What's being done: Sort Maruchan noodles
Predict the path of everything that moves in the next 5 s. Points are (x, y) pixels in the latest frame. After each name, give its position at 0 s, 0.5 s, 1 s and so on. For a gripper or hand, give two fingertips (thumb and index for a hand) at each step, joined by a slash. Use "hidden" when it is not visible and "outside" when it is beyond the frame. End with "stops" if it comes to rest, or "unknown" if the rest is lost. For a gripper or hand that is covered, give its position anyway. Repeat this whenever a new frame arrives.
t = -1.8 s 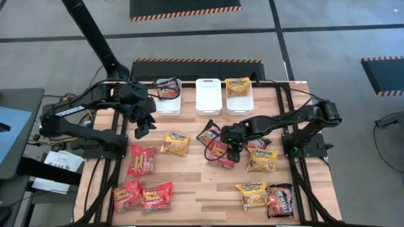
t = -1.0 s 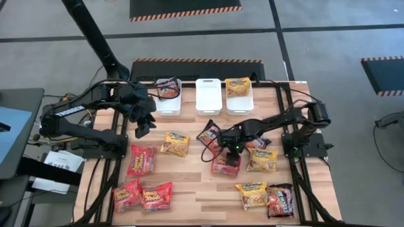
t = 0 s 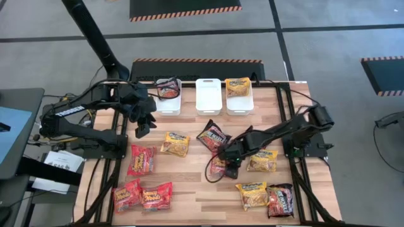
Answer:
red noodle packet: (224, 165) (221, 168) (219, 168) (219, 153) (214, 116) (210, 86) (211, 77) (210, 77) (211, 78) (212, 80) (211, 82)
human hand: outside outside outside outside outside (234, 226)/(237, 222) (232, 224)/(235, 213) (231, 221)/(234, 208) (231, 220)/(234, 206) stops
robot's left gripper: (156, 122)/(156, 127) (156, 121)/(157, 126) (156, 121)/(157, 126) (156, 121)/(157, 126) (156, 121)/(157, 126) (157, 116)/(158, 121) (159, 107)/(162, 111) (157, 98)/(160, 103) stops
robot's right gripper: (226, 170)/(228, 161) (225, 169)/(228, 163) (223, 166)/(223, 166) (221, 151)/(221, 151) (217, 116)/(217, 116) (212, 85)/(212, 84) (212, 73)/(212, 73) (212, 75)/(212, 74) (212, 79)/(212, 78) stops

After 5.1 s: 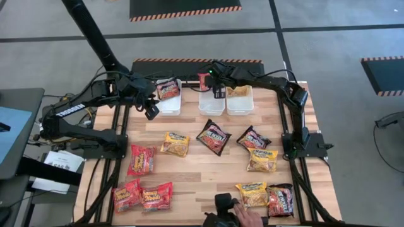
robot's left gripper: (156, 96)/(159, 101) (156, 96)/(159, 101) (156, 96)/(159, 101) (157, 99)/(160, 104) (154, 107)/(157, 112) (153, 108)/(155, 113) stops
robot's right gripper: (214, 81)/(214, 78) (218, 86)/(218, 82) (216, 100)/(217, 96) (215, 107)/(216, 104) (223, 121)/(223, 116) (242, 132)/(245, 126) (256, 150)/(260, 145) (269, 172)/(275, 168) (275, 188)/(283, 185) (280, 201)/(287, 198) (281, 200)/(288, 198)

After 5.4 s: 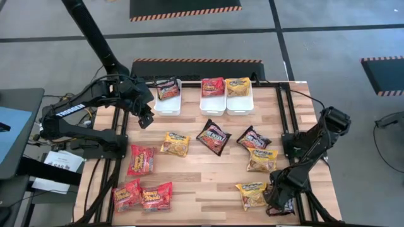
black noodle packet: (280, 201) (279, 199) (277, 196) (272, 189) (255, 171) (235, 159) (219, 150) (213, 149) (210, 149) (208, 149) (206, 149)
robot's left gripper: (151, 110)/(154, 114) (151, 110)/(154, 114) (152, 109)/(154, 114) (152, 109)/(154, 114) (160, 114)/(162, 120) (180, 128)/(180, 133) (194, 131)/(195, 135) (199, 130)/(200, 135) (198, 131)/(199, 135) (198, 132)/(199, 137) (196, 136)/(197, 140)
robot's right gripper: (279, 198)/(285, 196) (279, 197)/(280, 197) (282, 197)/(282, 197) (279, 184)/(279, 184) (257, 170)/(258, 170) (237, 158)/(237, 158) (220, 146)/(220, 146) (214, 145)/(214, 145) (212, 147)/(212, 147) (209, 146)/(209, 146) (207, 143)/(207, 143)

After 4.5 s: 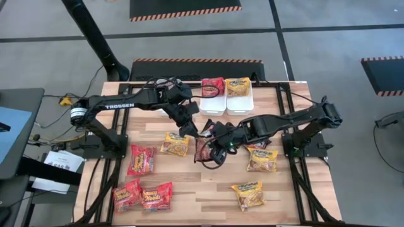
black noodle packet: (208, 149) (206, 149) (206, 147) (201, 134) (194, 112) (185, 91) (174, 75) (169, 81) (170, 84) (172, 88) (172, 92)
robot's left gripper: (198, 132)/(199, 137) (196, 136)/(197, 140) (197, 138)/(196, 141) (196, 139)/(196, 139) (193, 123)/(193, 123) (173, 85)/(173, 85) (169, 77)/(169, 77) (164, 81)/(164, 81) (163, 86)/(163, 86) (166, 93)/(166, 93) (164, 97)/(166, 96)
robot's right gripper: (209, 146)/(209, 146) (207, 143)/(207, 143) (203, 137)/(203, 137) (203, 138)/(204, 136) (209, 120)/(211, 118) (222, 90)/(224, 88) (227, 79)/(229, 77) (231, 80)/(233, 77) stops

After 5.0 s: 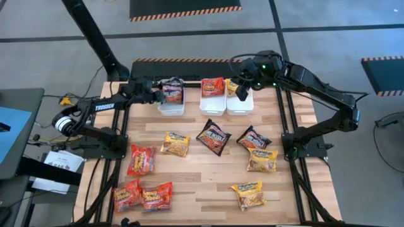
robot's left gripper: (164, 97)/(166, 96) (167, 88)/(169, 87) (163, 97)/(166, 96) (163, 83)/(166, 84) (167, 67)/(170, 70) (167, 85)/(169, 90) (172, 93)/(174, 98) (172, 96)/(174, 101) (173, 100)/(173, 101) (172, 101)/(172, 101) (173, 91)/(173, 91)

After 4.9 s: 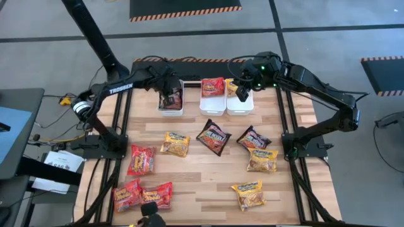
robot's left gripper: (173, 92)/(173, 92) (174, 101)/(174, 101) (173, 109)/(173, 109) (171, 106)/(171, 106) (171, 100)/(171, 100) (172, 102)/(172, 102) (170, 100)/(170, 100) (164, 96)/(164, 96) (162, 113)/(162, 113) (147, 136)/(149, 140) (151, 149)/(151, 156)
robot's right gripper: (232, 82)/(234, 79) (232, 82)/(234, 79) (232, 82)/(234, 79) (232, 82)/(234, 79) (232, 82)/(234, 79) (232, 82)/(234, 79) (232, 82)/(234, 80) (234, 90)/(237, 85) (232, 99)/(236, 91) (229, 111)/(232, 103) (228, 124)/(231, 115)

